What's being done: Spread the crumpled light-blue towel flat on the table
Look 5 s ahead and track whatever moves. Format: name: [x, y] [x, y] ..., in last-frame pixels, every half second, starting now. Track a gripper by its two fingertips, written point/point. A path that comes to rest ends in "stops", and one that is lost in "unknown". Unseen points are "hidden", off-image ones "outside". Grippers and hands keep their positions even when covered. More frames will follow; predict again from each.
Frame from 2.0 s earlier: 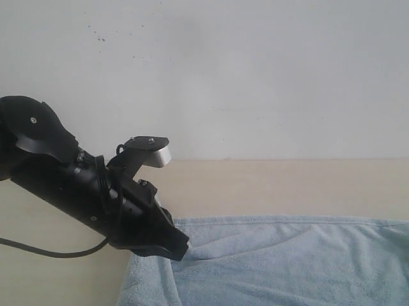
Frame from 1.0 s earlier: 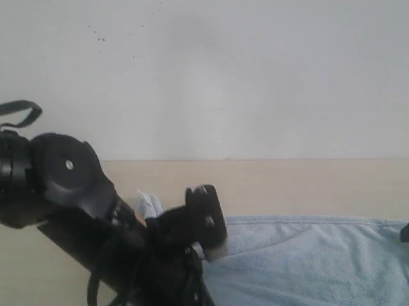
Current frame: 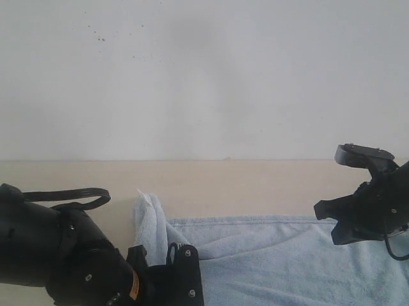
light-blue towel: [270, 260] [267, 260] [258, 261] [243, 263] [224, 270] [222, 270] [217, 270] [216, 270] stops
robot's left gripper: outside outside outside outside outside outside [69, 210]/[75, 211] [66, 240]/[69, 240] [42, 244]/[44, 245] [64, 250]/[66, 251] [60, 241]/[62, 241]
robot's right gripper: [335, 239]/[336, 239] [335, 238]/[336, 238] [335, 238]/[336, 238] [331, 236]/[332, 236] [325, 236]/[326, 236] [325, 235]/[326, 235] [327, 228]/[328, 228] [330, 221]/[331, 221] stops

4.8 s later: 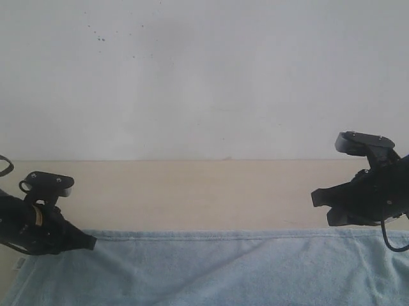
robot's left gripper: [68, 246]/[70, 246] [59, 240]/[61, 241] [58, 240]/[60, 241] [60, 238]/[62, 238] [20, 147]/[22, 146] outside stops
robot's right gripper: [330, 220]/[331, 220] [364, 232]/[364, 232] outside outside [398, 179]/[399, 179] outside outside outside outside outside outside

